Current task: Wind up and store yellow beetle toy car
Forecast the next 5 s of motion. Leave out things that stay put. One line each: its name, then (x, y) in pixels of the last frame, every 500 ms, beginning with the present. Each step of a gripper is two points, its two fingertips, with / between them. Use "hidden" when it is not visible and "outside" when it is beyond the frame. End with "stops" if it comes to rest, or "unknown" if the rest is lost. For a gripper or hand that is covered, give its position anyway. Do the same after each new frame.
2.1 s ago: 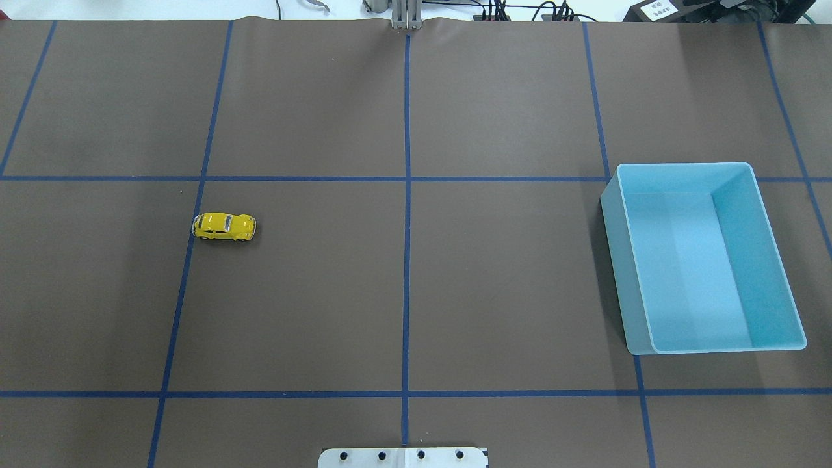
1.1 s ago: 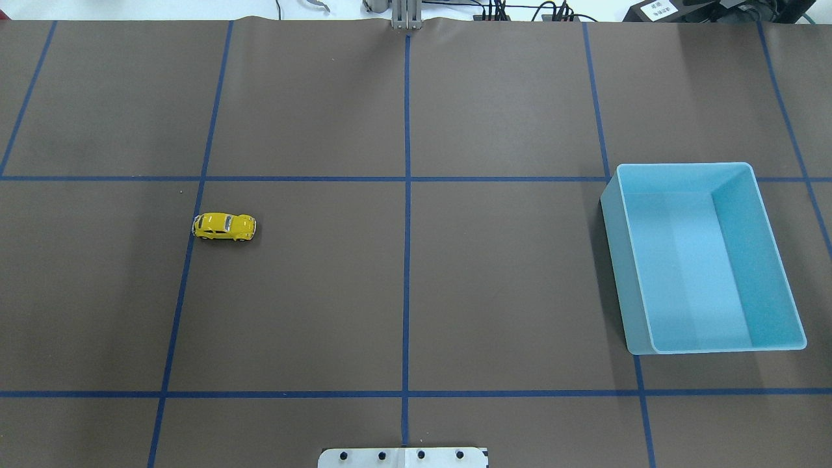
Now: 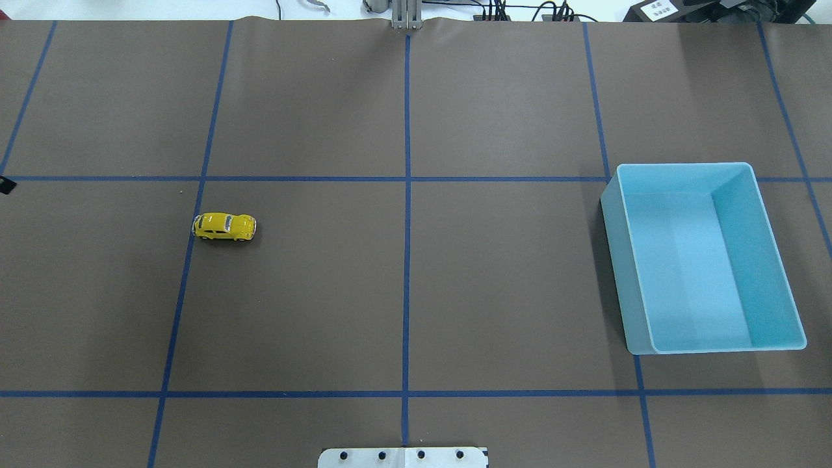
robot's left gripper: outside/(30, 192) (142, 182)/(157, 221) (208, 210)/(208, 256) (228, 208)/(217, 254) (238, 197)/(228, 241) (242, 205)/(232, 248) (244, 210)/(236, 248) (244, 203)/(237, 240) (246, 211)/(241, 235) (245, 213)/(241, 234) (240, 222)/(238, 230)

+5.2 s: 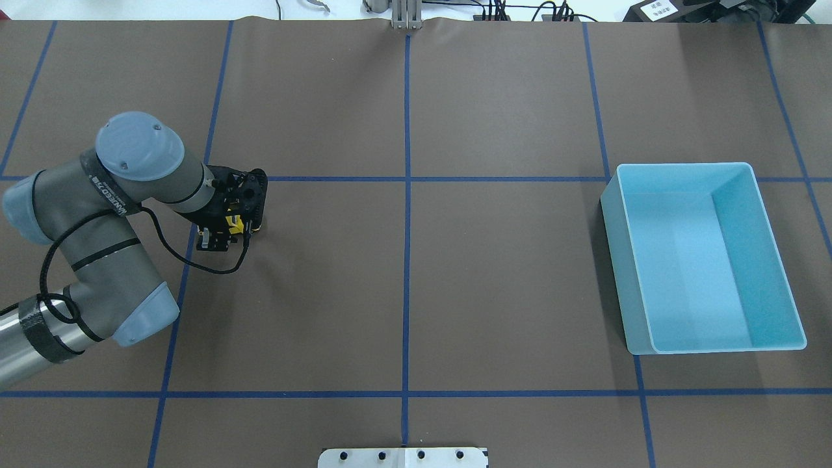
yellow beetle toy car: (229, 222) (229, 222) (230, 222) (230, 222) (230, 222) (231, 220) (229, 218) (221, 226) (211, 239) (205, 247) (205, 248)
robot's left gripper: (241, 213)/(235, 240) (234, 197)/(229, 242) (236, 193)/(235, 235) (245, 198)/(244, 238) (249, 205)/(248, 238) (252, 211)/(251, 234) (249, 209)/(246, 234) (223, 224)/(218, 250) (226, 233)/(220, 258) (229, 240)/(222, 265) (229, 241)/(223, 266)

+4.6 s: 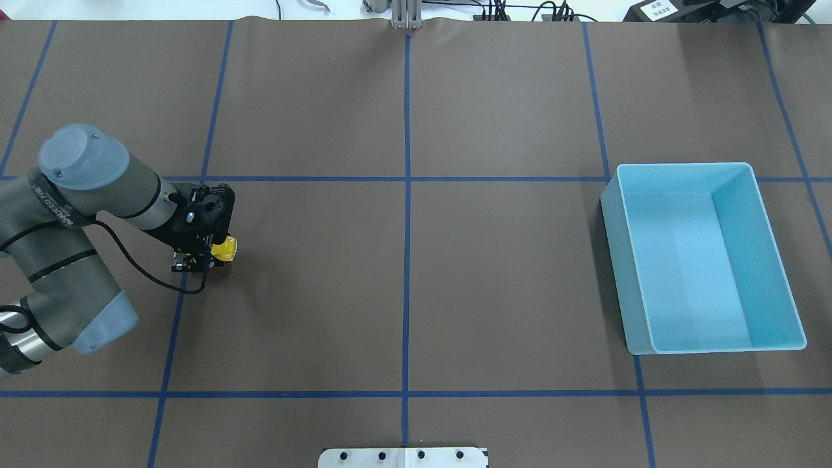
yellow beetle toy car: (205, 248) (205, 248) (205, 249) (204, 250) (196, 253) (187, 257) (178, 259) (167, 260) (161, 261) (157, 263) (154, 264)
robot's left gripper: (229, 241)/(222, 265) (229, 241)/(223, 266) (230, 241)/(224, 265) (228, 241)/(222, 265) (220, 245)/(214, 269) (211, 248)/(204, 272) (202, 251)/(195, 275) (192, 251)/(185, 275) (187, 253)/(179, 277) (183, 254)/(175, 279) (179, 256)/(172, 281)

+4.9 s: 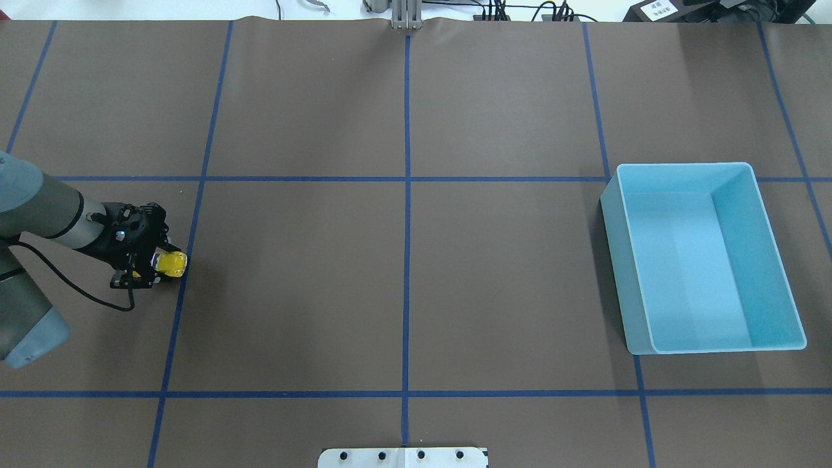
yellow beetle toy car: (155, 264) (149, 266) (140, 266) (130, 269) (132, 269) (231, 273) (359, 278) (492, 283) (580, 286) stops
robot's left gripper: (180, 256)/(173, 280) (174, 259)/(166, 283) (164, 258)/(156, 282) (157, 261)/(148, 286) (150, 256)/(139, 286) (137, 234)/(123, 279) (99, 210)/(89, 255) outside/(8, 219) outside outside outside
robot's right gripper: outside outside outside outside outside outside outside (729, 129)/(773, 112) (614, 187)/(639, 147) (578, 242)/(581, 192) (574, 281)/(566, 233)

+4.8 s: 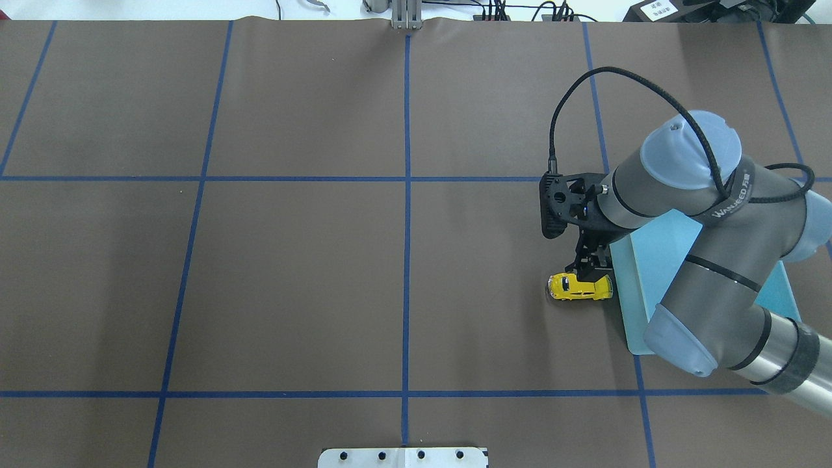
yellow beetle toy car: (580, 286) (580, 286) (580, 286) (580, 286) (580, 289) (575, 285) (569, 266) (612, 234) (674, 234) (711, 245) (706, 251)
robot's right gripper: (570, 270)/(566, 221) (574, 291)/(565, 243) (575, 305)/(566, 258) (582, 313)/(572, 266) (580, 312)/(572, 274) (572, 303)/(567, 280) (562, 277)/(558, 252) (600, 238)/(596, 210) (706, 256)/(695, 228) (711, 260)/(701, 235) (702, 265)/(695, 242)

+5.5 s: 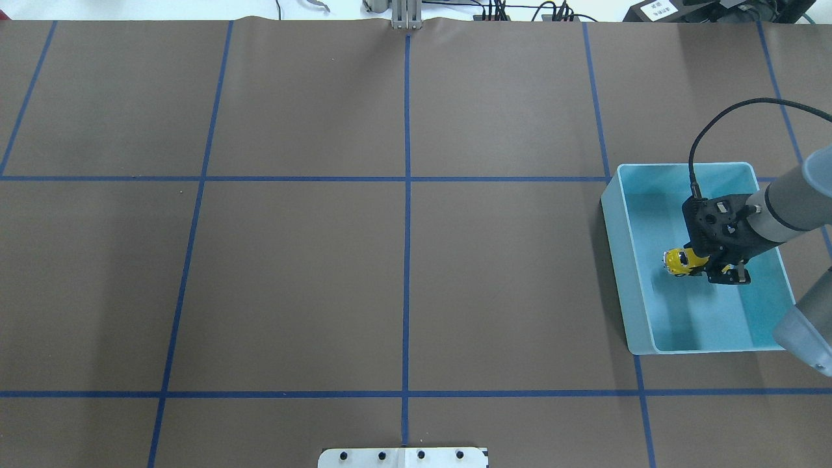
robot's right gripper: (692, 275)/(685, 253) (689, 288)/(677, 244) (715, 253)/(708, 204) (793, 191)/(816, 151) outside outside outside outside outside outside outside

